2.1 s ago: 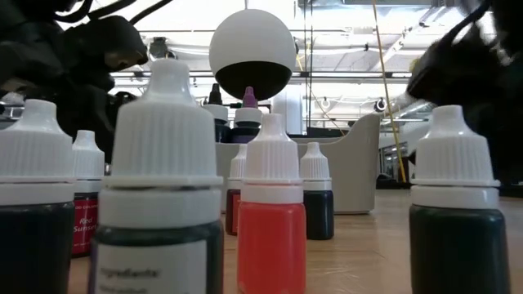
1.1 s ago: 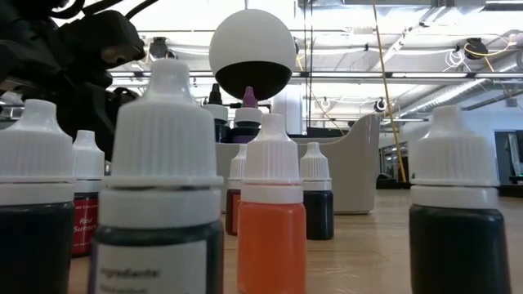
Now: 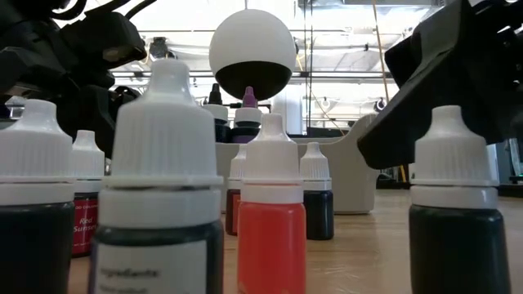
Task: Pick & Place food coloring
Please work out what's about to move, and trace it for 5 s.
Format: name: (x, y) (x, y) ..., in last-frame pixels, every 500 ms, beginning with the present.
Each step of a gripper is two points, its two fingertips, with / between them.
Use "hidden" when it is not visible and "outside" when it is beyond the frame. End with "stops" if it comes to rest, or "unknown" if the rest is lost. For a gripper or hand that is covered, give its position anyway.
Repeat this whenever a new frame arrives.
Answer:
dark green food coloring bottle: (456, 207) (455, 193) (454, 185) hidden hidden hidden hidden hidden hidden hidden hidden
robot's left gripper: (143, 163)/(134, 165) (143, 163)/(134, 165) (144, 162)/(137, 164) (145, 162)/(137, 164) (146, 161)/(138, 164) (150, 158)/(142, 161) (155, 153)/(147, 155) (155, 153)/(147, 155) (156, 151)/(148, 153) (180, 115)/(173, 116) (182, 88)/(175, 82)
robot's right gripper: (478, 147)/(362, 158) (437, 193)/(396, 190) outside (292, 14)/(293, 18) (292, 104)/(294, 105) (286, 121)/(288, 122) (286, 144)/(288, 144) (284, 146)/(288, 147) (283, 119)/(286, 120) outside outside

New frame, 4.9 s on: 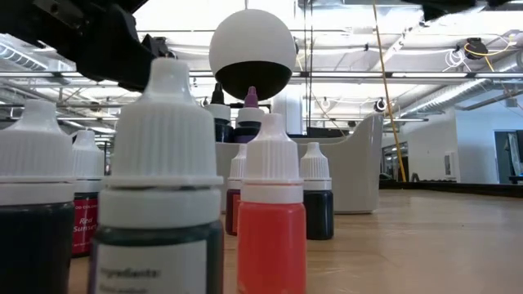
robot's left gripper: (190, 90)/(183, 86) outside outside (48, 0)/outside (91, 44)/(85, 39) outside (104, 118)/(29, 89) (110, 158)/(21, 143) (106, 168)/(26, 160) (113, 165)/(48, 159) (126, 177)/(69, 180)
robot's right gripper: outside (421, 30)/(421, 31) (444, 4)/(444, 4) outside (469, 21)/(469, 21) (446, 53)/(446, 53) (445, 43)/(445, 43) stops

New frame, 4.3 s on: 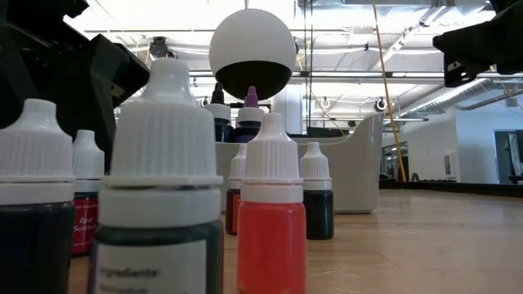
red-labelled food coloring bottle: (83, 194) (90, 194) (97, 194) (102, 194) (102, 194) (102, 193) (103, 192) hidden hidden (333, 120) hidden
robot's left gripper: (106, 167)/(36, 161) (122, 162)/(62, 159) (126, 205)/(69, 217) (133, 196)/(79, 204) (134, 198)/(81, 205) (132, 201)/(105, 204) (119, 105)/(96, 98) outside (344, 51)/(347, 46) (342, 123)/(346, 124) (342, 145)/(347, 146)

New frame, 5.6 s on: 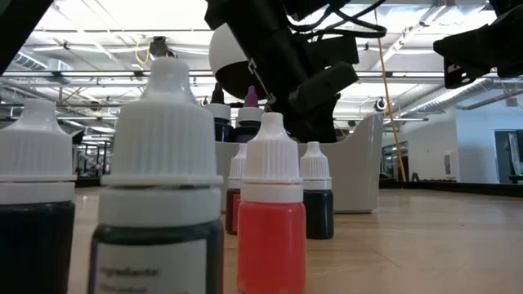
robot's left gripper: (334, 158)/(338, 160) (333, 160)/(337, 162) (331, 162)/(336, 163) (334, 162)/(340, 163) (283, 12)/(283, 5) outside (100, 43)/(100, 42) (101, 62)/(98, 60) (104, 55)/(102, 53) stops
robot's right gripper: (445, 50)/(445, 50) (445, 50)/(445, 50) (445, 50)/(445, 50) (445, 50)/(445, 50) (445, 50)/(445, 50) (445, 50)/(445, 50) (445, 50)/(445, 50) outside outside/(240, 6) outside (292, 80)/(276, 90)

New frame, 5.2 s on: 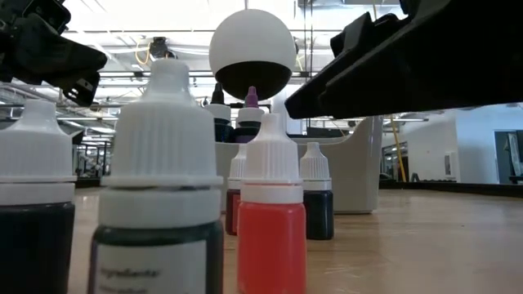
dark blue food coloring bottle: (315, 192) (315, 192) (320, 192) (297, 79) (303, 58) (290, 129) hidden hidden hidden hidden hidden
white plastic caddy: (280, 167) (289, 167) (289, 167) (289, 167) (289, 167) (289, 167) (292, 167) (296, 167) stops
large bottle with purple nozzle: (251, 149) (258, 149) (258, 149) (258, 149) (258, 149) (258, 149) (262, 149) (266, 149) stops
large bottle with black nozzle: (217, 148) (226, 147) (226, 147) (226, 147) (226, 147) (226, 147) (230, 147) (234, 146) stops
robot's left gripper: (104, 56)/(102, 54) (104, 56)/(102, 54) (104, 57)/(102, 55) (104, 57)/(102, 55) (104, 57)/(102, 55) (104, 57)/(102, 55) (104, 57)/(102, 55) (104, 57)/(102, 55) (105, 58)/(103, 56) (90, 72)/(87, 69) (83, 103)/(83, 103)
robot's right gripper: (306, 111)/(286, 114) (289, 186)/(278, 175) (294, 192)/(286, 186) (274, 61)/(269, 68) (294, 53)/(296, 54) (279, 126)/(282, 125) (278, 145)/(281, 144) (285, 157)/(289, 156) (280, 153)/(288, 154) (305, 82)/(309, 85) (374, 106)/(374, 106)

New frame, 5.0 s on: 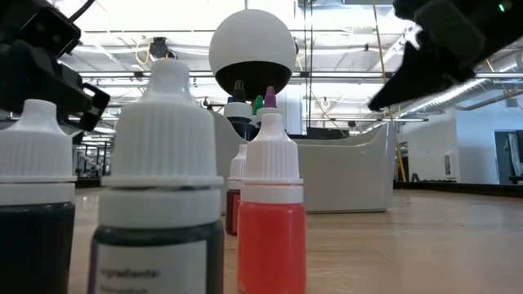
white plastic caddy: (298, 167) (298, 167) (292, 167) (282, 167) (271, 167) (266, 167) (259, 167) (257, 167) stops
large bottle with purple nozzle: (269, 149) (269, 149) (264, 149) (255, 149) (246, 149) (242, 149) (238, 149) (236, 148) stops
large bottle with black nozzle: (237, 146) (237, 146) (231, 146) (221, 146) (211, 146) (207, 146) (204, 147) (201, 146) stops
large bottle with green nozzle: (258, 152) (258, 152) (254, 152) (247, 151) (241, 151) (237, 151) hidden hidden hidden hidden hidden
robot's left gripper: (83, 103)/(83, 103) (159, 134)/(159, 134) (171, 148)/(171, 148) (178, 139)/(178, 139) (177, 141)/(176, 141) (177, 141)/(177, 140) (180, 141)/(179, 140) (180, 139)/(179, 139) (177, 141)/(176, 140) (159, 169)/(158, 169) (97, 177)/(92, 176)
robot's right gripper: (374, 106)/(374, 106) (403, 163)/(403, 163) (386, 184)/(386, 184) (352, 207)/(352, 207) (350, 214)/(350, 214) (350, 216)/(350, 216) (348, 214)/(348, 214) (351, 218)/(351, 218) (352, 218)/(352, 218) (358, 225)/(358, 225) (395, 227)/(395, 227)

